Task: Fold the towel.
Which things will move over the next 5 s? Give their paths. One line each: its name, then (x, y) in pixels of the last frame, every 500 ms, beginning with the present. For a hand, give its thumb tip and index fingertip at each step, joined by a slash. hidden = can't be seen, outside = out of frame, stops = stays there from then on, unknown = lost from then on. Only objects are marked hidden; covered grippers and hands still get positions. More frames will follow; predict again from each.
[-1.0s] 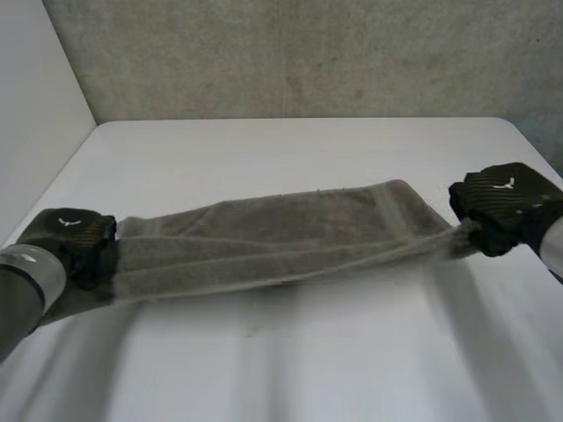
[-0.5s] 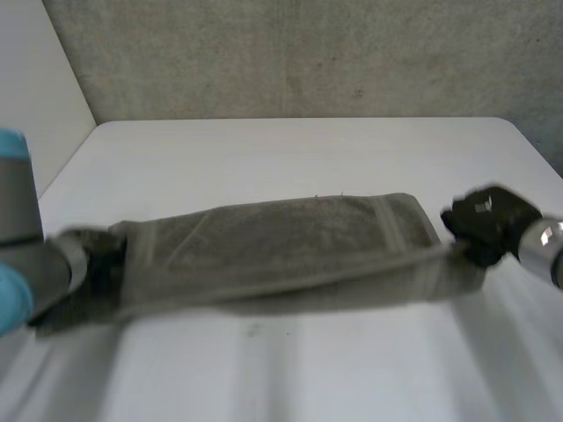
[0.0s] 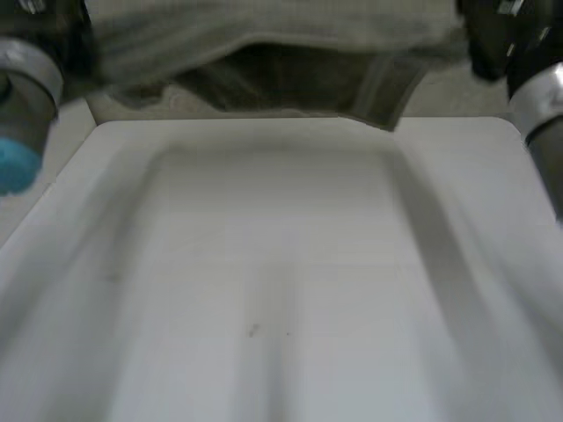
gray towel: (281, 55) (280, 123) (278, 191) (277, 230) (277, 228) (278, 226) (279, 224) (290, 229) (305, 235) (307, 199) (298, 139)
left hand: (88, 69)/(89, 33) (101, 170)/(111, 127) (115, 272)/(133, 220) (117, 332)/(140, 269) (113, 315)/(133, 262) (112, 300)/(130, 259) (107, 296)/(122, 262) (115, 263)/(128, 234) (127, 224)/(136, 199) (127, 179)/(135, 154) (108, 160)/(121, 130)
right hand: (480, 70)/(467, 33) (475, 142)/(464, 111) (470, 213)/(461, 188) (466, 256)/(458, 235) (464, 257)/(457, 237) (464, 256)/(457, 236) (467, 251)/(460, 230) (472, 234)/(465, 213) (479, 214)/(470, 194) (489, 182)/(478, 157) (507, 161)/(492, 128)

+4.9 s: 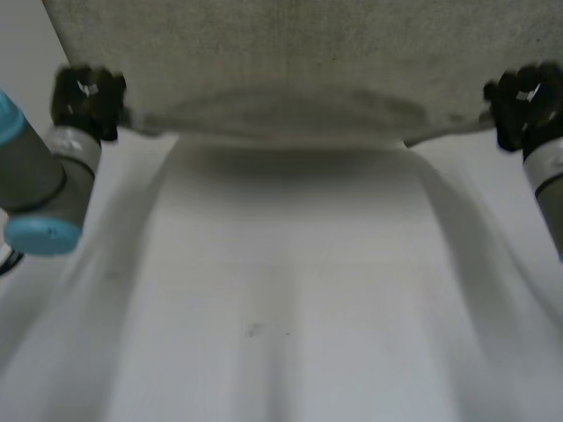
gray towel: (295, 119) (309, 221) (316, 248) (314, 237) (312, 236) (312, 236) (312, 236) (358, 243) (351, 246) (333, 246) (325, 246)
left hand: (111, 135)/(121, 105) (96, 260)/(119, 226) (128, 246)/(145, 216) (160, 194)/(174, 150) (159, 205)/(175, 144) (150, 233)/(164, 164) (141, 261)/(153, 185) (141, 262)/(152, 185) (143, 265)/(156, 188) (206, 251)/(224, 173) (250, 239)/(268, 161)
right hand: (502, 141)/(490, 107) (528, 241)/(503, 210) (506, 238)/(487, 213) (490, 197)/(479, 166) (492, 207)/(481, 173) (490, 238)/(477, 208) (488, 268)/(473, 244) (446, 193)/(428, 159) (334, 214)/(305, 173) (355, 267)/(331, 208) (394, 270)/(378, 199)

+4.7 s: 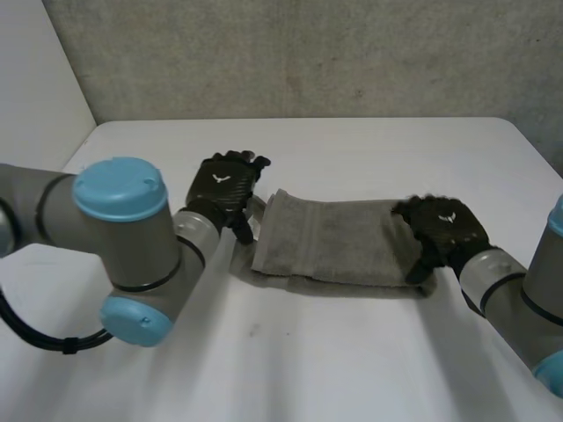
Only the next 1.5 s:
gray towel: (333, 246) (320, 246) (306, 246) (296, 245)
left hand: (247, 240)/(267, 162) (251, 239)/(268, 160) (255, 238)/(269, 159) (259, 237)/(270, 157)
right hand: (411, 280)/(395, 210) (383, 263)/(367, 192) (354, 246)/(338, 173) (332, 233)/(316, 158)

